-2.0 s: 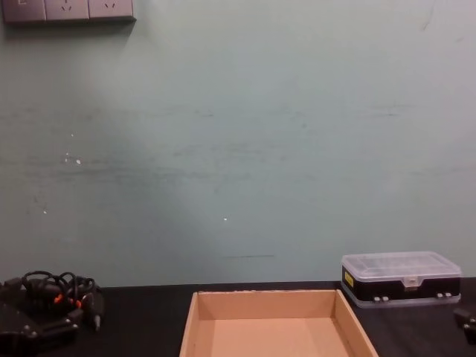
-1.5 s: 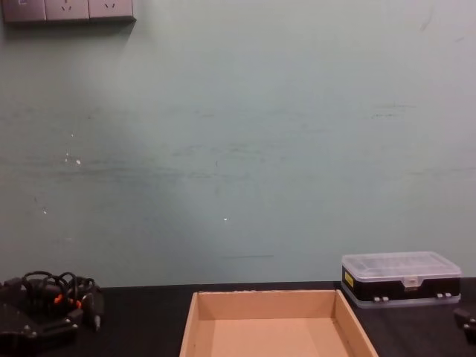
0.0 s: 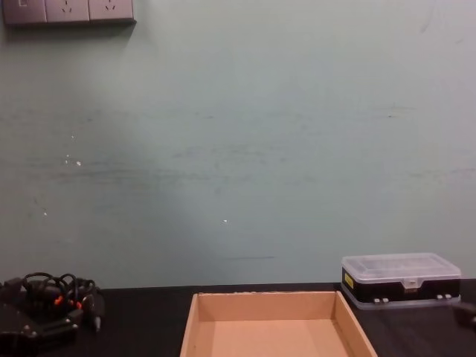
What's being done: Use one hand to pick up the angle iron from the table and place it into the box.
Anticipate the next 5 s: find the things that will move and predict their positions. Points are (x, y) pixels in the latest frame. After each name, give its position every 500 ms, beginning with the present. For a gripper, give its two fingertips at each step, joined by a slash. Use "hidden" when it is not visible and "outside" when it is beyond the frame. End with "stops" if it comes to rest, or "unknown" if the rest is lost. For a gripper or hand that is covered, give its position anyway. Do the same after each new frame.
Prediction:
right gripper: (475, 327)/(456, 312) outside outside outside outside outside outside outside outside (418, 356)/(424, 353) (352, 299)/(344, 293)

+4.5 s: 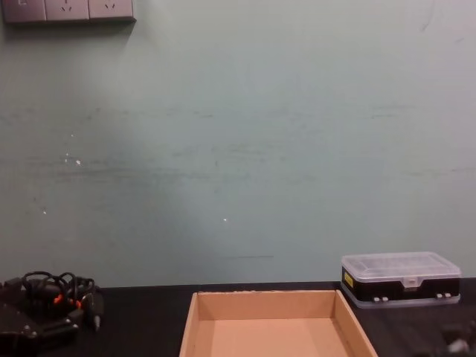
silver angle bracket: hidden (382, 322) (322, 313) (297, 324) (284, 328) (269, 330) stops
right gripper: (418, 356)/(424, 353) (352, 299)/(344, 293) (295, 293)/(289, 289) (271, 305)/(266, 300) (263, 308)/(274, 296) (255, 311)/(294, 285) (258, 307)/(301, 278) (290, 314)/(335, 284) (355, 349)/(405, 321) outside outside

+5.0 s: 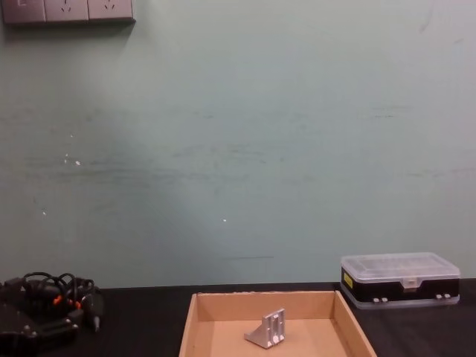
silver angle bracket: hidden hidden hidden hidden hidden (387, 350) (370, 336) (341, 314) (325, 325) (321, 337) (321, 340)
right gripper: outside outside outside outside outside (389, 347)/(379, 340) (369, 331)/(361, 325) (336, 305)/(330, 300) (319, 315)/(314, 311) (311, 328)/(306, 324) (306, 331)/(319, 320)

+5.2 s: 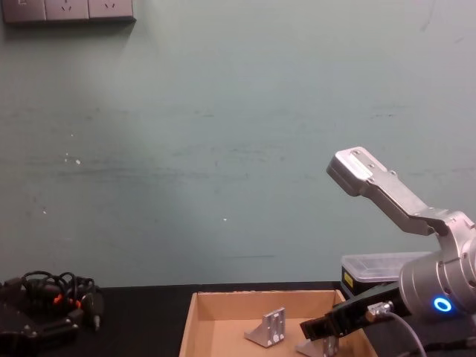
right gripper: (304, 332)/(324, 318) (297, 335)/(332, 310) (289, 344)/(330, 312) (280, 353)/(329, 313) (291, 356)/(328, 342) outside outside outside outside outside outside

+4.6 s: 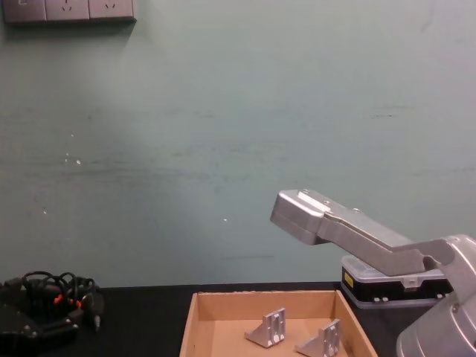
silver angle bracket: hidden hidden hidden (276, 347) (266, 343) (270, 348) (273, 353) stops
right gripper: outside outside (274, 352)/(269, 349) (256, 339)/(252, 332) (247, 334)/(243, 328) (251, 340)/(248, 335) (256, 346)/(252, 341) (255, 341)/(265, 330) (252, 328)/(282, 307) (249, 315)/(300, 283) (289, 328)/(292, 308)

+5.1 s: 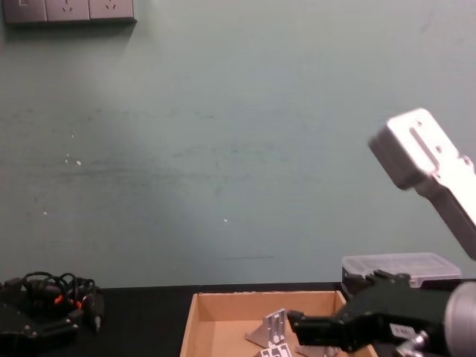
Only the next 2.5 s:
right gripper: (298, 333)/(289, 317) (307, 341)/(298, 323) stops

